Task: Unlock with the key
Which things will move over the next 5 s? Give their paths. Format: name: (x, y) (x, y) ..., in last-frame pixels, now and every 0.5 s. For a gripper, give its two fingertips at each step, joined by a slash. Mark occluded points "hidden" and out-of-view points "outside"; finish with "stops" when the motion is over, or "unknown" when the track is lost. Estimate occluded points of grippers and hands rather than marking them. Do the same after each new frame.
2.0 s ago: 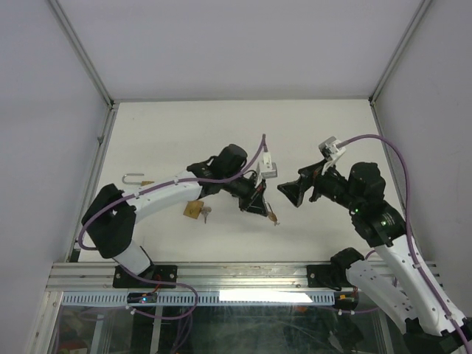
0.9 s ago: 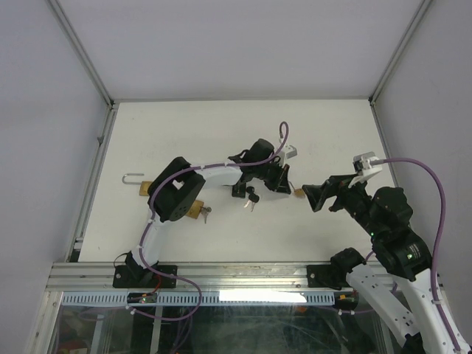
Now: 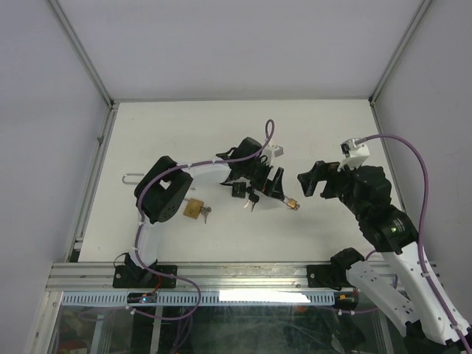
robot's left gripper: (270, 190)/(284, 199) (265, 187)/(273, 202) (236, 148)/(250, 164) (133, 165)/(159, 160) (124, 182)/(148, 173) (126, 184)/(149, 176) (123, 183)/(145, 171) (140, 169)/(164, 165) stops
robot's right gripper: (299, 175)/(326, 172) (297, 177)/(323, 177) (308, 172)/(331, 180) (342, 165)/(362, 180) (349, 170)/(364, 189) (344, 172)/(359, 189) (327, 170)/(349, 177) (312, 166)/(335, 168) stops

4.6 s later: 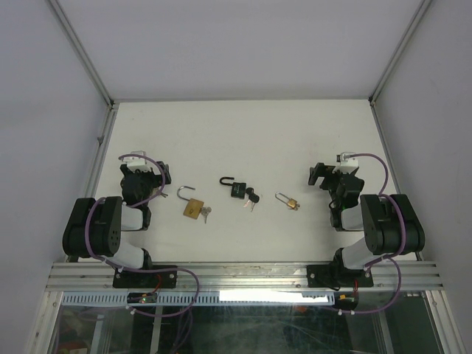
robot's left gripper: (143, 167)/(167, 165) (143, 167)/(167, 165) (143, 167)/(167, 165) (143, 167)/(167, 165) (143, 167)/(167, 165) (143, 167)/(167, 165) (143, 167)/(167, 165) (142, 168)/(166, 167) (143, 153)/(168, 155) (144, 156)/(169, 157) (147, 163)/(172, 164)

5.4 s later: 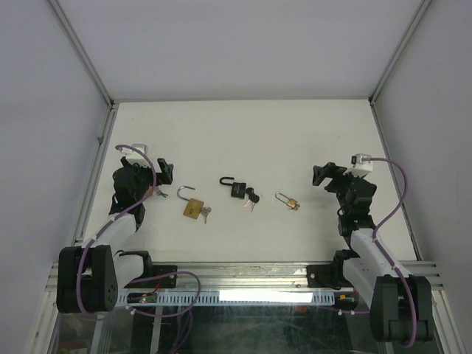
robot's left gripper: (147, 163)/(172, 164) (148, 165)/(172, 165) (149, 166)/(172, 166) (150, 167)/(173, 167) (157, 166)/(180, 169) (150, 168)/(174, 169) (151, 171)/(175, 172) stops
robot's right gripper: (315, 166)/(338, 170) (319, 164)/(340, 175) (321, 169)/(341, 183) (321, 168)/(341, 181) (318, 164)/(339, 173) (323, 164)/(344, 171) (316, 166)/(338, 171) (320, 162)/(342, 166) stops

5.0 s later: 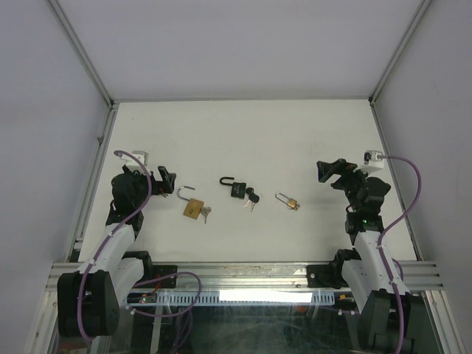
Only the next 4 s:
robot's left gripper: (151, 173)/(174, 174) (153, 169)/(176, 170) (149, 149)/(174, 153) (149, 173)/(173, 171) (149, 171)/(173, 169) stops
robot's right gripper: (319, 161)/(339, 165) (318, 161)/(338, 164) (322, 146)/(345, 145) (319, 160)/(340, 163) (319, 159)/(340, 162) (329, 151)/(347, 162) (336, 158)/(353, 173) (337, 157)/(354, 173) (341, 155)/(358, 172)

